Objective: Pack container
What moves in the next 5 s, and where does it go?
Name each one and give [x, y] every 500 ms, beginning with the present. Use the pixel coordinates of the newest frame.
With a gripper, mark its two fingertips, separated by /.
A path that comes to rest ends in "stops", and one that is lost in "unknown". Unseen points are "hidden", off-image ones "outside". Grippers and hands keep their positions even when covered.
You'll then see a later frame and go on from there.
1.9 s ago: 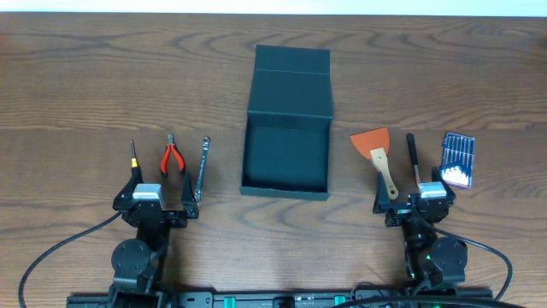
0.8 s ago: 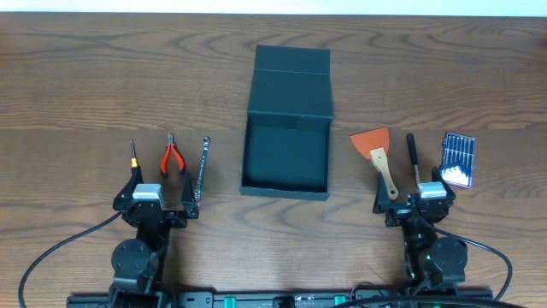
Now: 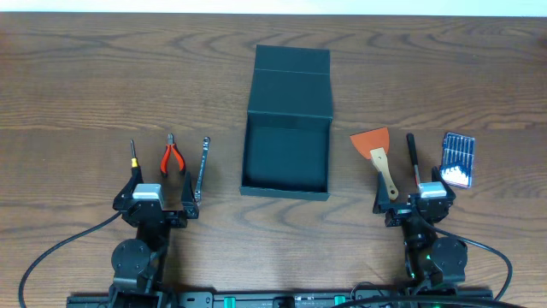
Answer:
left gripper: [138, 169]/[188, 172] [138, 169]/[188, 172] [134, 168]/[185, 169] [134, 168]/[185, 168] [169, 172]/[190, 193] [191, 175]/[194, 209] [191, 180]/[195, 214] [191, 181]/[195, 216] [191, 177]/[195, 212] stops
right gripper: [380, 173]/[434, 168] [380, 173]/[434, 168] [384, 168]/[438, 164] [384, 168]/[438, 165] [393, 195]/[417, 172] [396, 208]/[400, 171] [424, 175]/[434, 140] [454, 146]/[462, 114] [453, 146]/[462, 116] [446, 149]/[455, 121] [442, 153]/[450, 127]

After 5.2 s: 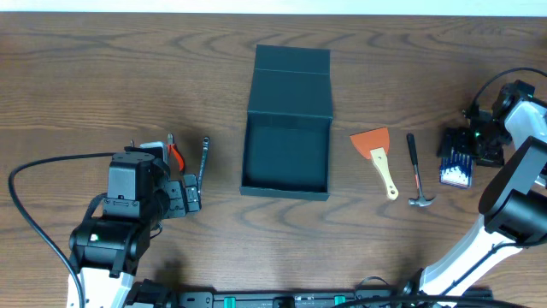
blue precision screwdriver set: [457, 160] [460, 160] [460, 160] [462, 157] [405, 124] [339, 108] [282, 143] [288, 154] [288, 161] stops
right gripper: [441, 156]/[449, 130] [446, 157]/[451, 133] [446, 157]/[451, 133] [450, 152]/[456, 129] [396, 129]/[398, 105] [333, 121]/[335, 97] [276, 153]/[284, 132] [278, 161]/[286, 141] [276, 161]/[286, 139] [275, 151]/[287, 125] [386, 139]/[381, 100]

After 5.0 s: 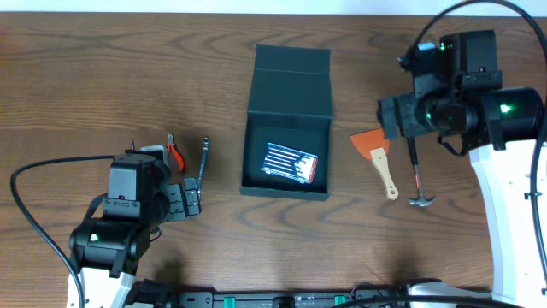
right gripper: [386, 139]/[381, 100] [373, 171]/[366, 139] [374, 184]/[368, 155] [376, 193]/[370, 166] [375, 198]/[368, 170] [379, 191]/[373, 169] [381, 188]/[375, 167] [383, 185]/[378, 165] [384, 182]/[380, 163] [383, 181]/[379, 163] [383, 178]/[379, 159]

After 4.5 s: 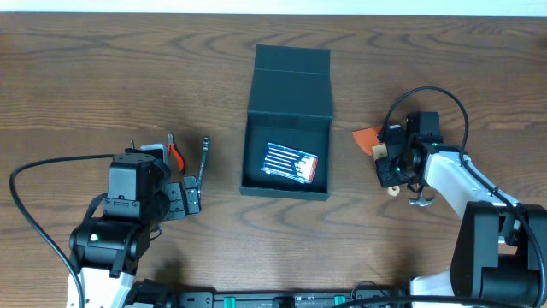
orange scraper with wooden handle: [379, 154] [378, 150] [378, 145] [378, 121] [338, 94] [286, 132] [274, 145] [277, 146] [285, 141] [289, 148] [289, 152]
right gripper: [383, 181]/[379, 163] [383, 178]/[379, 159] [383, 174]/[380, 155] [382, 158]/[381, 138] [352, 138]/[349, 118] [303, 158]/[310, 142] [289, 162]/[296, 148] [288, 160]/[295, 148] [294, 156]/[301, 144] [296, 156]/[305, 139] [315, 139]/[320, 116]

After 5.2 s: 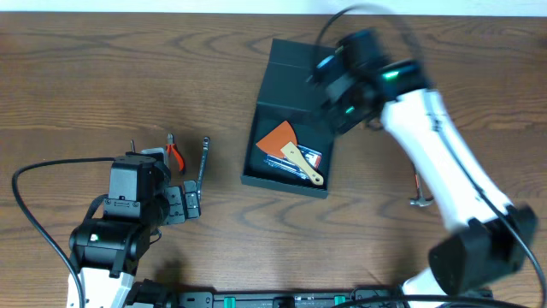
right gripper: [329, 127]/[329, 102] [433, 126]/[439, 86] [445, 148]/[471, 121] [422, 169]/[447, 148] [411, 178]/[436, 162] [408, 181]/[433, 167] [408, 178]/[434, 166] [407, 179]/[434, 167] [406, 182]/[433, 171] [405, 187]/[430, 177] [409, 190]/[429, 182]

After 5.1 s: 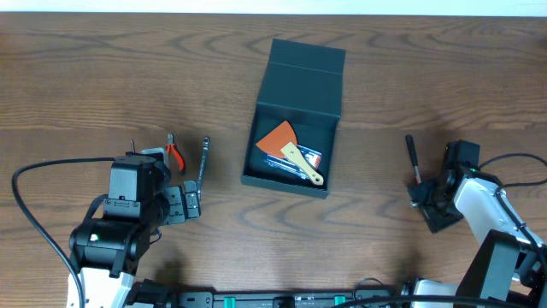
small black-handled hammer: [417, 172] [418, 173] [418, 174] [417, 173] [410, 175] [413, 153] [364, 131] [322, 124] [309, 124] [305, 129] [301, 131]
right gripper: [410, 191]/[429, 182] [414, 188]/[429, 180] [414, 187]/[428, 180] [414, 187]/[427, 180] [411, 188]/[424, 180] [416, 169]/[429, 158] [383, 147]/[388, 134] [351, 136]/[352, 123] [336, 134]/[336, 121] [327, 138]/[327, 125] [324, 142]/[324, 123]

